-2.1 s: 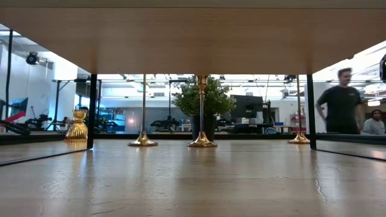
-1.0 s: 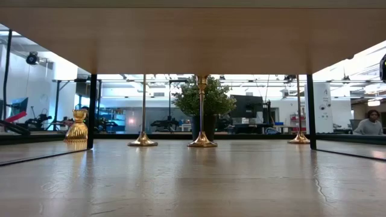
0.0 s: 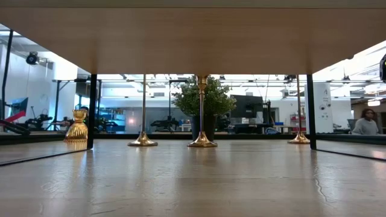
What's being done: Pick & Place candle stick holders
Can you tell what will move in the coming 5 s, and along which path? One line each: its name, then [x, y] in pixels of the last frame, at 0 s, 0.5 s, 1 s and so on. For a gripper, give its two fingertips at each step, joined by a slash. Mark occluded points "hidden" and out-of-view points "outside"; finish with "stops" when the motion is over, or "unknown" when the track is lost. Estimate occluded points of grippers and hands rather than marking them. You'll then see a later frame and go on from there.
left gripper: outside outside outside outside outside outside outside outside [91, 81]/[94, 80] [84, 105]/[87, 105] [77, 117]/[80, 116]

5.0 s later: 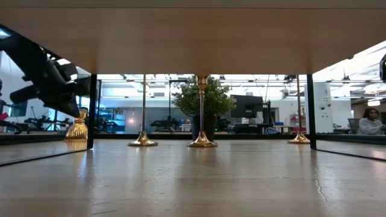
short ribbed gold candle holder: [77, 126] [77, 126] [77, 126] [77, 126] [79, 126] [81, 126] [83, 125] [89, 125] [97, 124] [106, 119] [115, 90]
left gripper: [77, 117]/[80, 116] [73, 115]/[83, 115] [70, 115]/[85, 114] [69, 118]/[87, 119] [72, 119]/[89, 120] [75, 122]/[91, 122] [79, 122]/[90, 122] [85, 121]/[94, 121] [93, 120]/[103, 120] [102, 113]/[112, 113] [109, 83]/[118, 81]

